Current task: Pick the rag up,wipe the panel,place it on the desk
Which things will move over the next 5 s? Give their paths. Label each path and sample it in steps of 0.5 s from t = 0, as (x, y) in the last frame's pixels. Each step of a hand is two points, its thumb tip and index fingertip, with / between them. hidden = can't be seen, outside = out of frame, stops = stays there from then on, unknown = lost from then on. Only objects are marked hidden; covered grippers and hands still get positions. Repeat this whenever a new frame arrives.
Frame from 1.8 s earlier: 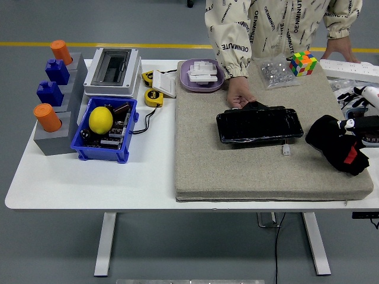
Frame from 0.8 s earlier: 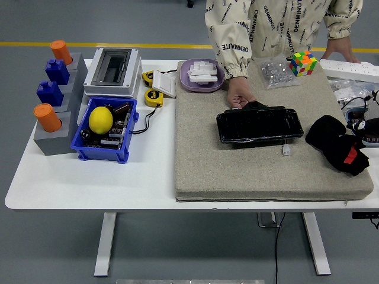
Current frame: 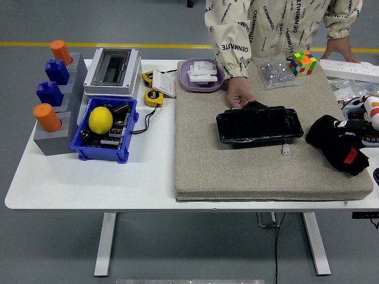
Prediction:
black rag with red tag: (336, 145) (336, 145) (336, 145) (336, 145) (336, 145) (336, 145) (336, 145) (337, 145) (338, 146) (342, 143) (346, 129)
robot hand: (333, 124)/(344, 108) (327, 130)/(342, 111) (322, 134)/(341, 117) (320, 137)/(339, 120) (318, 139)/(339, 122) (316, 141)/(340, 124) (318, 142)/(341, 125) (320, 145)/(342, 127) (322, 145)/(343, 127) (326, 142)/(345, 123) (330, 129)/(349, 108)

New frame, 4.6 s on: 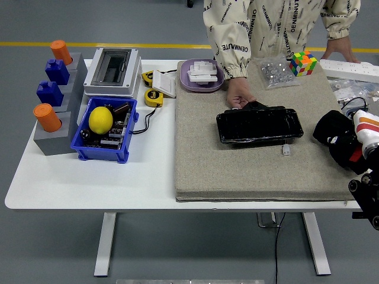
black rag with red tag: (344, 141) (347, 126) (332, 124) (316, 122) (301, 122) (279, 123) (250, 123) (238, 124) (247, 126) (281, 123) (318, 124)
robot hand: (328, 140)/(347, 121) (331, 126)/(349, 105) (316, 123)/(334, 103) (300, 121)/(318, 101) (284, 121)/(301, 101) (262, 124)/(278, 103) (235, 126)/(248, 102) (222, 128)/(233, 104) (232, 129)/(243, 106) (265, 123)/(279, 102) (302, 123)/(317, 102)

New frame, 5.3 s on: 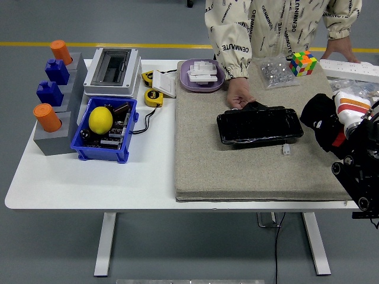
black rag with red tag: (330, 125) (319, 122) (300, 120) (274, 117) (254, 120) (243, 129) (264, 127) (295, 126) (319, 127) (303, 124) (279, 122)
robot hand: (314, 124)/(330, 104) (303, 121)/(319, 100) (282, 120)/(297, 99) (258, 117)/(271, 95) (237, 121)/(250, 97) (227, 131)/(238, 108) (248, 129)/(261, 107) (279, 127)/(294, 106) (301, 126)/(317, 106) (285, 123)/(301, 103) (262, 123)/(277, 102)

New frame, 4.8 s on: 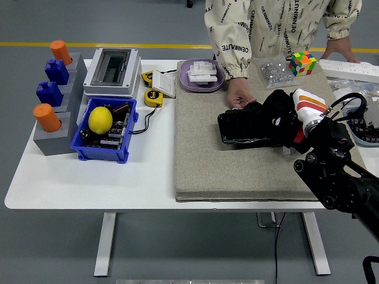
black rag with red tag: (290, 121) (262, 124) (241, 131) (238, 132) (261, 123) (296, 122) (340, 131) (347, 136) (345, 137) (337, 140) (336, 138)
robot hand: (272, 121)/(288, 101) (245, 127)/(259, 104) (224, 135)/(233, 111) (221, 137)/(230, 112) (244, 127)/(255, 104) (279, 123)/(293, 102) (324, 131)/(340, 110) (332, 135)/(348, 114) (330, 136)/(346, 115) (323, 138)/(343, 118) (324, 133)/(343, 115)

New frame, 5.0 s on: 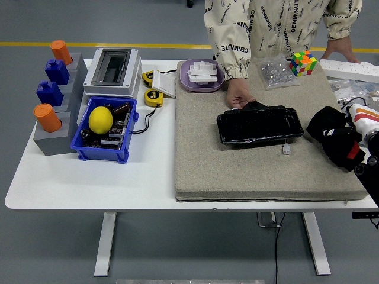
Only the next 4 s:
robot hand: (324, 133)/(343, 115) (328, 131)/(341, 117) (338, 123)/(355, 105) outside outside outside outside outside outside
human hand on the right: (322, 60)/(352, 64) (322, 60)/(352, 64) (322, 60)/(352, 64) (323, 59)/(354, 62) (343, 53)/(353, 59) (322, 104)/(344, 117) (323, 106)/(344, 119) (319, 110)/(337, 122) (314, 114)/(325, 124)

